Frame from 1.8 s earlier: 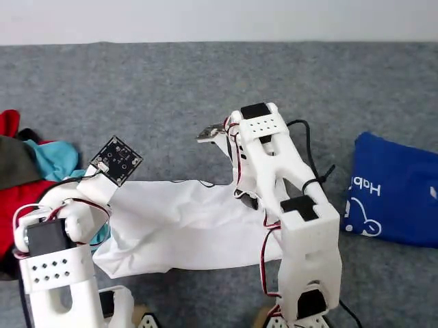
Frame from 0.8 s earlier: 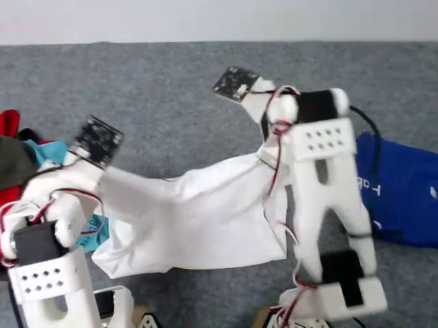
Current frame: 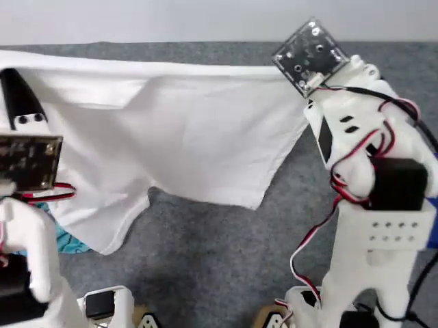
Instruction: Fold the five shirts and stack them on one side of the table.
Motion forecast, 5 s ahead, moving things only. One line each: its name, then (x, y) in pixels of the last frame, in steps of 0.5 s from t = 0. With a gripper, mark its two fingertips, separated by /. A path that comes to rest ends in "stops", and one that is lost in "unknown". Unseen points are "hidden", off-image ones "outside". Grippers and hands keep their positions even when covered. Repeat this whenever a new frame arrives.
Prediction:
white printed T-shirt: (147, 140) (181, 143) (196, 156) (202, 183) (201, 165) (208, 149) (208, 159) (209, 175) (208, 185) (208, 188) (208, 189)
left gripper: (3, 70)/(12, 68) (3, 103)/(14, 99) outside (20, 103)/(28, 112) (73, 72)/(77, 77) (105, 56)/(109, 60) (115, 76)/(119, 79) (125, 121)/(128, 126) (124, 187)/(127, 191) (121, 205)/(126, 212) (96, 203)/(105, 212)
right gripper: (330, 70)/(327, 74) (396, 54)/(388, 63) (426, 85)/(412, 94) (375, 87)/(366, 94) (326, 71)/(321, 76) (313, 58)/(309, 62) (309, 79)/(306, 83) (310, 125)/(307, 129) (315, 164)/(311, 168) (322, 172)/(315, 180) (305, 173)/(295, 186)

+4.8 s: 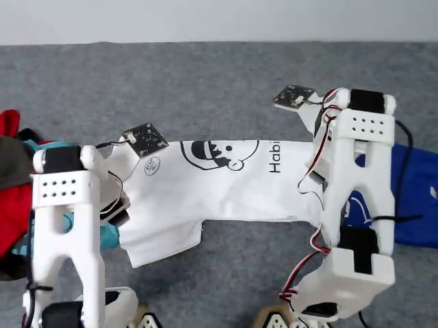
left gripper: (119, 210)/(126, 219) (62, 193)/(73, 202) (27, 182)/(42, 193) outside outside outside outside outside outside outside outside
right gripper: (326, 172)/(317, 184) (274, 174)/(263, 187) (214, 191)/(206, 206) (163, 216)/(162, 235) (151, 221)/(153, 239) (151, 227)/(152, 233) (153, 198)/(153, 203) (164, 174)/(162, 179) (169, 170)/(164, 178) (174, 169)/(166, 183) (166, 178)/(159, 191)

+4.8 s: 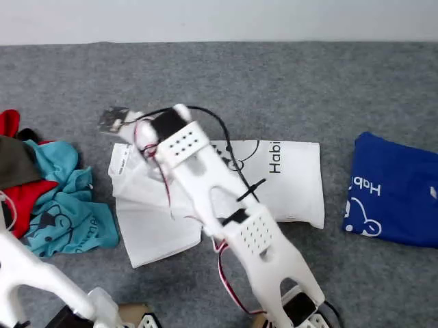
white printed T-shirt: (208, 189) (208, 190) (208, 190) (208, 190) (216, 182) stops
right gripper: (168, 167)/(160, 182) (162, 193)/(157, 204) (156, 218)/(155, 227) (150, 244)/(152, 249) (152, 193)/(151, 198) (182, 170)/(178, 177) (185, 159)/(180, 167) (171, 155)/(164, 165) (157, 162)/(151, 174) (150, 181)/(147, 195) (179, 182)/(174, 194)

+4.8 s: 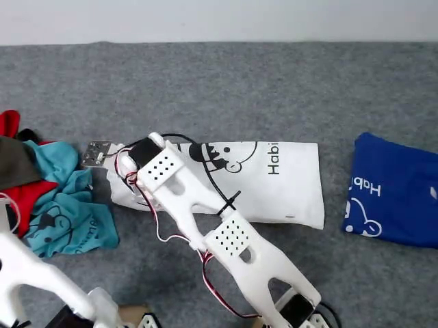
white printed T-shirt: (217, 180) (217, 180) (217, 180) (217, 180) (217, 182) (211, 181) (203, 180) (195, 179) stops
right gripper: (149, 190)/(148, 204) (223, 171)/(213, 179) (283, 160)/(265, 164) (302, 175)/(284, 175) (294, 184)/(286, 185) (264, 179)/(258, 181) (229, 171)/(224, 174) (194, 163)/(190, 167) (168, 169)/(164, 173) (154, 173)/(150, 178) (160, 175)/(155, 182)

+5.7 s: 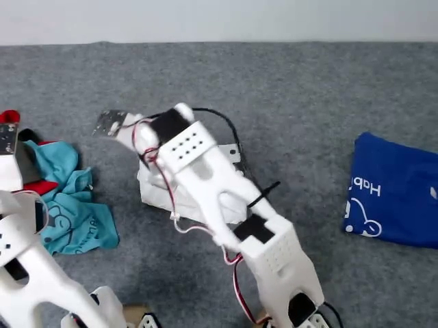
right gripper: (168, 178)/(161, 188) (193, 172)/(188, 178) (150, 206)/(148, 211) (150, 181)/(145, 189) (149, 157)/(142, 167) (151, 167)/(145, 174) (144, 154)/(140, 160) (156, 144)/(151, 149) (165, 146)/(158, 154) (158, 170)/(151, 181) (142, 193)/(139, 203)

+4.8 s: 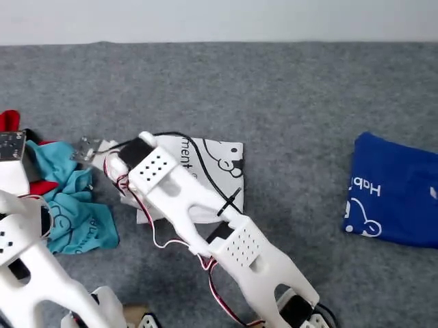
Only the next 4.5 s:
white printed T-shirt: (191, 180) (191, 180) (189, 184) (189, 184) (189, 185) (190, 186) (203, 188) (238, 175) (266, 165) (267, 162)
right gripper: (142, 193)/(138, 203) (143, 193)/(139, 204) (137, 187)/(132, 198) (176, 159)/(164, 172) (218, 168)/(198, 182) (223, 191)/(208, 200) (227, 194)/(222, 199) (262, 167)/(256, 172) (290, 142)/(282, 146) (293, 124)/(273, 128)

